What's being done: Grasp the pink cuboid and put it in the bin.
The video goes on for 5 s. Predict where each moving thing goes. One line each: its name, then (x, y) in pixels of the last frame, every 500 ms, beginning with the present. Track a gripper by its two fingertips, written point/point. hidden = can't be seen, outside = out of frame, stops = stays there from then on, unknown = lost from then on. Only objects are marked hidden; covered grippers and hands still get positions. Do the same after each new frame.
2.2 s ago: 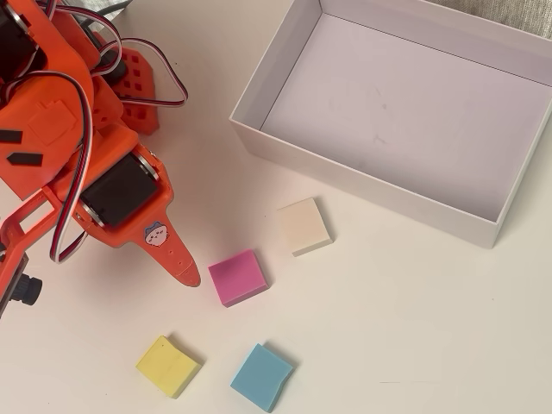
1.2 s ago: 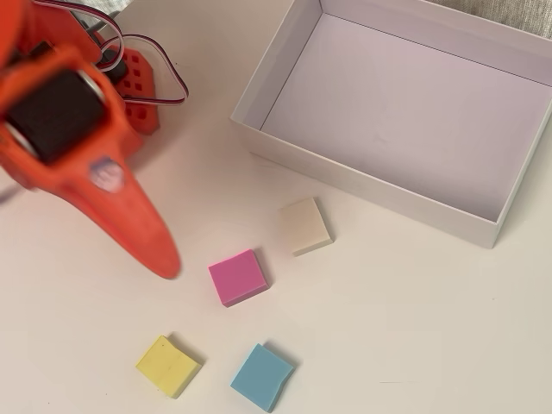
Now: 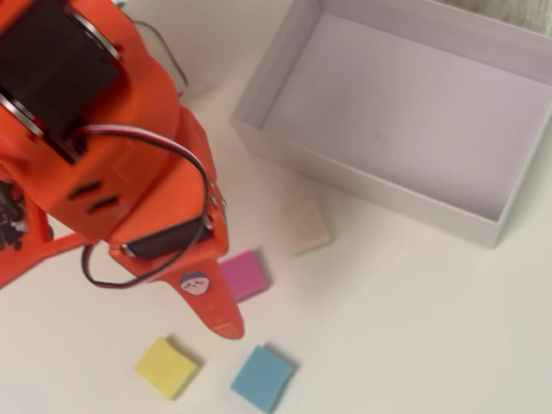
pink cuboid: (239, 278) (239, 278) (239, 278) (239, 278) (273, 199) (315, 101) (343, 66) (352, 125) (355, 148) stops
orange robot gripper: (237, 336)/(212, 271) (249, 335)/(222, 261) (259, 333)/(229, 255) (250, 313)/(230, 257) (287, 216)/(260, 190) (334, 100)/(298, 105) (357, 36)/(321, 81) (342, 49)/(322, 148) (224, 216)/(219, 261) (163, 312)/(163, 307) (174, 303)/(173, 299)

